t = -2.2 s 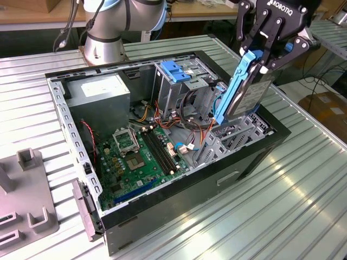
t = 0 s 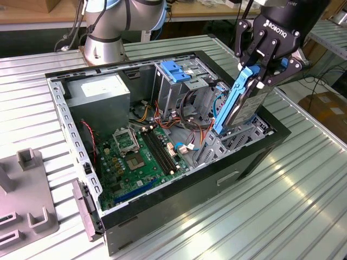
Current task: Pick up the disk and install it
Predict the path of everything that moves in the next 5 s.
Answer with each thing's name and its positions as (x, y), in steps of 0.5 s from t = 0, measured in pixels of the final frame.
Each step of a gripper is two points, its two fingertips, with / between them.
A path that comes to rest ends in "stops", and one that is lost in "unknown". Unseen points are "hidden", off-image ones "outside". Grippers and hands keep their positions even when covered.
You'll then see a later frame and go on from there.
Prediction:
hard disk in blue caddy: (246, 97) (245, 99) (245, 101) (244, 102) (244, 103) (244, 103) (243, 104) (243, 105) (242, 106) stops
gripper: (241, 84)/(251, 93) (240, 85)/(250, 95) (240, 87)/(250, 96) (240, 88)/(249, 98) (239, 89)/(249, 98) (239, 90)/(249, 99) (239, 91)/(248, 100) (238, 92)/(248, 101) (238, 93)/(247, 102) (237, 94)/(246, 104) (237, 95)/(246, 105)

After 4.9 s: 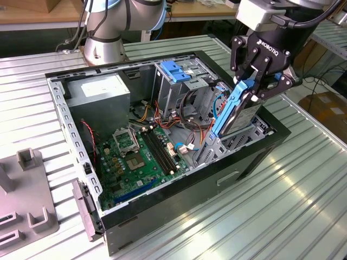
hard disk in blue caddy: (241, 108) (241, 110) (240, 111) (239, 112) (238, 114) (238, 115) (237, 116) (236, 117) (236, 118) stops
gripper: (237, 95)/(246, 105) (236, 96)/(245, 106) (235, 98)/(245, 107) (235, 100)/(244, 109) (234, 102)/(243, 111) (233, 103)/(242, 113) (232, 104)/(241, 114) (231, 106)/(240, 116) (230, 108)/(239, 117) (229, 110)/(238, 119) (229, 111)/(237, 120)

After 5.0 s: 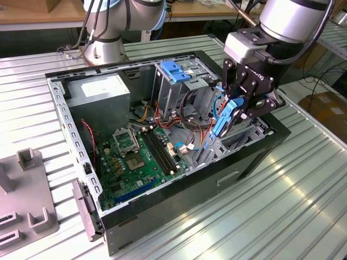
hard disk in blue caddy: (234, 120) (234, 121) (233, 122) (229, 129) (221, 142) stops
gripper: (229, 111)/(237, 120) (228, 112)/(236, 121) (228, 113)/(236, 122) (228, 113)/(236, 122) (227, 111)/(237, 123) (228, 114)/(235, 122) (231, 117)/(233, 118) (235, 116)/(235, 117) (238, 115)/(238, 116) stops

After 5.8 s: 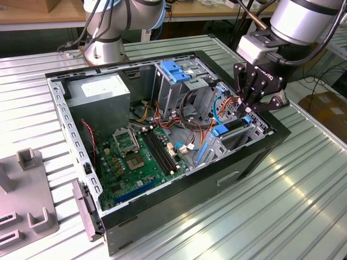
gripper: (241, 114)/(241, 114) (243, 113)/(244, 113) (244, 113)/(244, 113) (244, 113)/(245, 113) (246, 109)/(246, 110) (246, 109)/(247, 109) (247, 109)/(247, 109) (247, 109)/(248, 109) (247, 108)/(248, 109) (249, 108)/(249, 108) (249, 106)/(250, 106)

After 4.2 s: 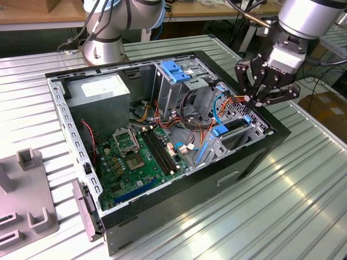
gripper: (248, 108)/(248, 109) (250, 107)/(250, 107) (249, 105)/(250, 106) (248, 102)/(253, 104) (248, 99)/(255, 102) (248, 98)/(255, 101) (248, 97)/(255, 100) (249, 97)/(256, 99) (249, 97)/(256, 99) (250, 96)/(258, 98) (252, 95)/(259, 98)

